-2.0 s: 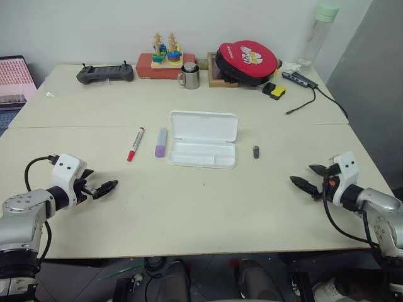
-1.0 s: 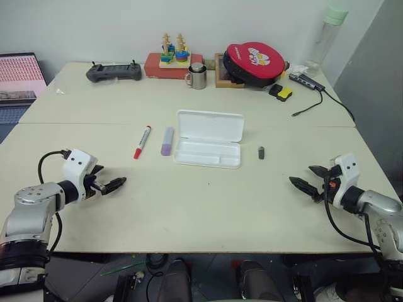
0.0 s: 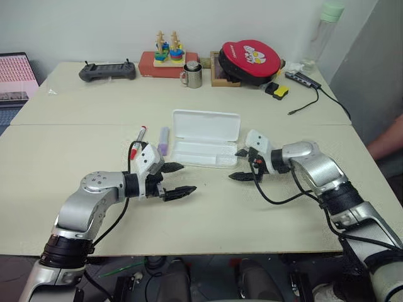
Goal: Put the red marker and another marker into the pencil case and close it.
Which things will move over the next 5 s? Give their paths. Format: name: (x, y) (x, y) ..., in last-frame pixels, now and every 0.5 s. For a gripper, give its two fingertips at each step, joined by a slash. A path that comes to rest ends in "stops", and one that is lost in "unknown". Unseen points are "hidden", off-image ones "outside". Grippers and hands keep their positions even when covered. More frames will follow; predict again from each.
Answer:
white plastic pencil case: (205, 139) (206, 139) (211, 137) (202, 157) stops
white marker with red cap: (139, 143) (139, 143) (139, 143) (137, 143) (137, 143) (139, 141) (140, 140) (126, 135) (219, 118) (204, 160) (207, 168)
left gripper: (196, 187)/(184, 166) (199, 168)/(185, 148) (198, 169)/(183, 150) (188, 171)/(173, 153) (157, 143)/(138, 137) (142, 137)/(127, 137) (140, 147)/(132, 146) (128, 143)/(122, 142) (208, 126)/(204, 119) (195, 162)/(195, 155) (199, 146)/(194, 135)
right gripper: (228, 176)/(235, 155) (221, 175)/(224, 160) (222, 168)/(224, 163) (221, 187)/(222, 182) (215, 195)/(214, 176) (205, 161)/(212, 136) (199, 135)/(212, 108) (201, 128)/(215, 100) (249, 133)/(265, 107) (253, 147)/(270, 118) (248, 144)/(266, 117)

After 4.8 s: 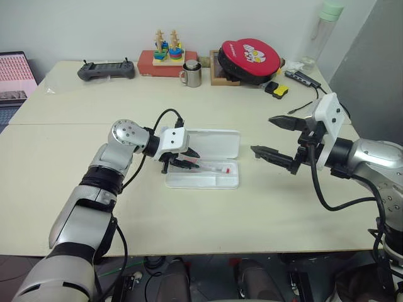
purple highlighter: (163, 142) (163, 142) (165, 141) (167, 140) (165, 140) (156, 115) (197, 137) (194, 173) (193, 179) stops
left gripper: (200, 167)/(200, 157) (198, 115)/(185, 102) (183, 106)/(163, 100) (172, 133)/(156, 130) (170, 143)/(159, 140) (162, 119)/(151, 119) (200, 144)/(193, 135) (194, 180)/(193, 168) (192, 186)/(193, 173) (214, 182)/(212, 157) (229, 165)/(220, 140)
right gripper: (251, 147)/(268, 119) (245, 141)/(263, 114) (233, 136)/(251, 110) (227, 135)/(244, 109) (226, 135)/(244, 108) (229, 133)/(246, 107) (239, 134)/(255, 105) (240, 140)/(256, 111) (236, 144)/(252, 114) (245, 139)/(265, 120) (252, 146)/(266, 139)

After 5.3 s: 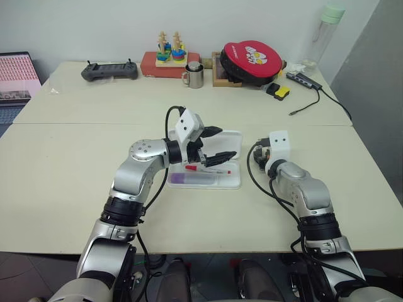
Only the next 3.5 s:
white plastic pencil case: (204, 159) (204, 159) (203, 159) (204, 159) (204, 159) (204, 159) (203, 163) (201, 173)
small dark gray eraser: (259, 152) (256, 145) (235, 166) (230, 175) (225, 181) (225, 181) (225, 181) hidden
left gripper: (237, 153)/(223, 130) (228, 163)/(218, 139) (199, 185)/(196, 158) (199, 187)/(195, 159) (194, 171)/(185, 147) (179, 145)/(163, 127) (174, 144)/(157, 127) (179, 160)/(163, 140)
right gripper: (255, 153)/(264, 152) (253, 147)/(260, 145) (232, 169)/(235, 164) (227, 178)/(231, 170) (220, 153)/(226, 142) (213, 114)/(216, 111) (210, 139)/(212, 136) (205, 177)/(207, 174)

